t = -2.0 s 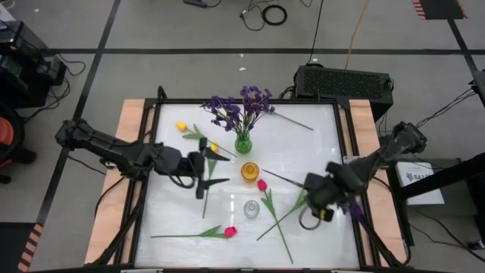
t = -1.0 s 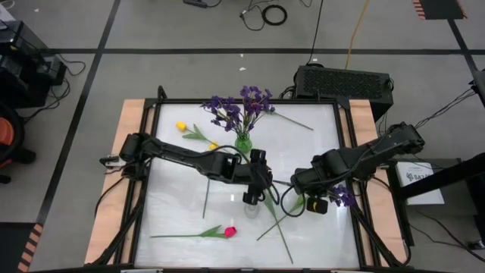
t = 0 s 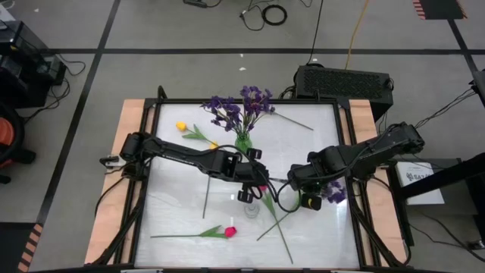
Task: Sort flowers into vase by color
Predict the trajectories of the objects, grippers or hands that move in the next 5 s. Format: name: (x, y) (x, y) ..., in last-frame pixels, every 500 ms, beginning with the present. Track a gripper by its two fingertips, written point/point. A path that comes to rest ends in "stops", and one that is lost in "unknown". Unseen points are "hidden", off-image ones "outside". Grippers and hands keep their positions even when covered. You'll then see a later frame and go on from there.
purple flower bunch: (311, 187) (294, 176) (283, 161) (289, 166) (300, 162) (304, 164) (303, 167) (291, 166) (258, 154) (254, 156) (253, 157)
robot's left gripper: (261, 175)/(260, 176) (244, 169)/(244, 170) (216, 148)/(216, 149) (233, 160)/(233, 161) (249, 166)/(249, 167) (255, 170)/(255, 171) (256, 169)/(256, 170) (246, 162)/(248, 175) (240, 150)/(245, 170) (248, 154)/(251, 175) (256, 152)/(258, 173)
robot's right gripper: (307, 189)/(308, 185) (304, 175)/(306, 160) (304, 171)/(307, 158) (272, 176)/(274, 161) (267, 168)/(267, 152) (257, 172)/(256, 159) (258, 171)/(258, 168) (256, 170)/(256, 170) stops

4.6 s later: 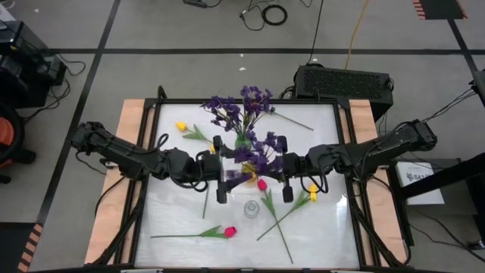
purple flower bunch: (255, 157) (253, 157) (250, 157) (248, 158) (253, 150) (257, 143) (258, 138) (257, 128) (254, 121) stops
robot's left gripper: (250, 154)/(253, 176) (257, 152)/(259, 173) (257, 151)/(259, 168) (258, 161)/(258, 162) (260, 149)/(261, 150) (261, 137)/(261, 138) (262, 133)/(262, 134) (259, 128)/(259, 129) (256, 122)/(257, 124) stops
robot's right gripper: (255, 172)/(255, 172) (254, 171)/(254, 171) (254, 169)/(254, 169) (254, 167)/(254, 165) (285, 164)/(286, 153) (288, 164)/(288, 154) (288, 164)/(288, 154) (288, 164)/(288, 154) (288, 164)/(288, 154) (287, 161)/(288, 152) (263, 133)/(267, 124)

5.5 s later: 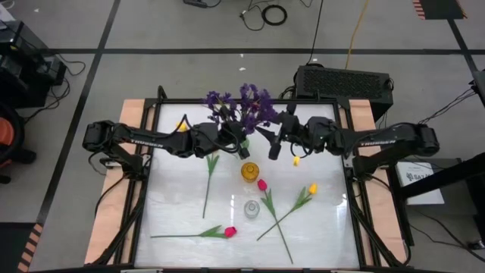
purple flower bunch: (224, 112) (224, 113) (223, 113) (223, 112) (217, 109) (209, 107) (208, 107) (214, 110) stops
purple flower bunch: (252, 106) (250, 106) (249, 105) (248, 105) (243, 102) (237, 98) (237, 95) (252, 101) (253, 105) stops
green glass vase: (240, 140) (240, 140) (240, 140) (239, 140) (234, 136) (228, 131) (227, 131) (230, 133) (230, 134) (234, 135) (235, 136)
robot's left gripper: (255, 123)/(256, 125) (252, 121)/(256, 129) (237, 130)/(245, 144) (220, 138)/(228, 150) (214, 138)/(223, 147) (209, 133)/(218, 142) (211, 127)/(218, 136) (217, 127)/(222, 138) (223, 129)/(226, 140) (226, 130)/(230, 140) (228, 130)/(232, 140)
robot's right gripper: (255, 126)/(259, 117) (254, 119)/(254, 119) (255, 118)/(255, 118) (255, 115)/(255, 115) (247, 118)/(247, 118) (246, 118)/(246, 118) (249, 117)/(249, 117) (254, 115)/(254, 115) stops

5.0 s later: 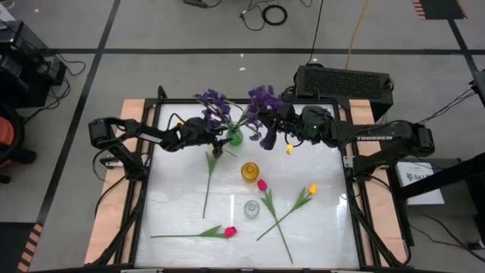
purple flower bunch: (256, 120) (251, 121) (245, 124) stops
purple flower bunch: (256, 105) (249, 106) (246, 106) (245, 106) (248, 108) (251, 110) stops
robot's left gripper: (228, 130)/(232, 140) (229, 129)/(232, 139) (229, 129)/(232, 139) (230, 130)/(233, 140) (230, 131)/(233, 142) (231, 133)/(234, 144) (232, 134)/(234, 145) (232, 134)/(234, 144) (232, 134)/(234, 144) (227, 133)/(230, 143) (214, 148)/(216, 158)
robot's right gripper: (253, 113)/(253, 113) (247, 114)/(247, 114) (241, 118)/(241, 118) (239, 122)/(239, 122) (240, 125)/(240, 125) (241, 127)/(242, 127) (242, 131)/(245, 125) (249, 133)/(254, 123) (265, 139)/(269, 126) (281, 153)/(285, 140) (284, 146)/(289, 136)

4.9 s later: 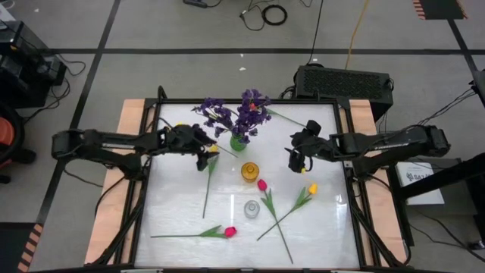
pink tulip: (276, 114) (276, 114) (276, 114) (276, 114) (276, 114) (276, 115) (278, 115) (289, 109) (306, 99) (300, 110) (279, 136)
robot's left gripper: (216, 143)/(219, 154) (208, 176)/(208, 180) (205, 185)/(205, 188) (211, 178)/(211, 181) (211, 168)/(211, 171) (212, 167)/(212, 170) (212, 167)/(212, 170) (212, 167)/(212, 170) (214, 167)/(214, 170) (216, 164)/(217, 167) (220, 161)/(221, 164)
robot's right gripper: (285, 148)/(290, 137) (290, 147)/(294, 141) (289, 129)/(289, 129) (293, 122)/(296, 117) (287, 121)/(290, 117) (288, 122)/(290, 120) (292, 125)/(292, 125) (298, 126)/(298, 126) (312, 115)/(312, 115) (306, 137)/(306, 137) (294, 151)/(294, 151)

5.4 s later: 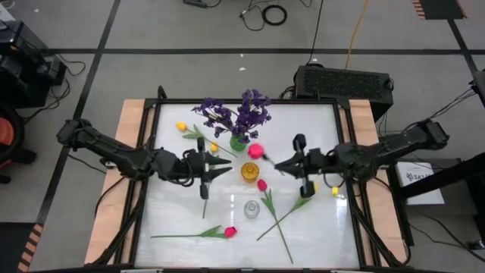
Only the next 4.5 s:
pink tulip: (263, 157) (236, 180) (235, 181) (236, 181) (235, 182) (237, 180) (239, 172) (237, 165) (234, 159) (231, 152)
robot's left gripper: (231, 163)/(232, 168) (241, 170)/(242, 182) (245, 176)/(245, 189) (249, 173)/(249, 186) (251, 175)/(252, 184) (251, 180)/(251, 181) (252, 173)/(252, 174) (239, 160)/(240, 161) (238, 153)/(238, 154) (240, 156)/(240, 157)
robot's right gripper: (275, 167)/(275, 167) (256, 181)/(256, 181) (255, 182)/(255, 182) (255, 182)/(255, 182) (255, 182)/(255, 182) (256, 182)/(256, 178) (274, 180)/(274, 169) (278, 183)/(277, 172) stops

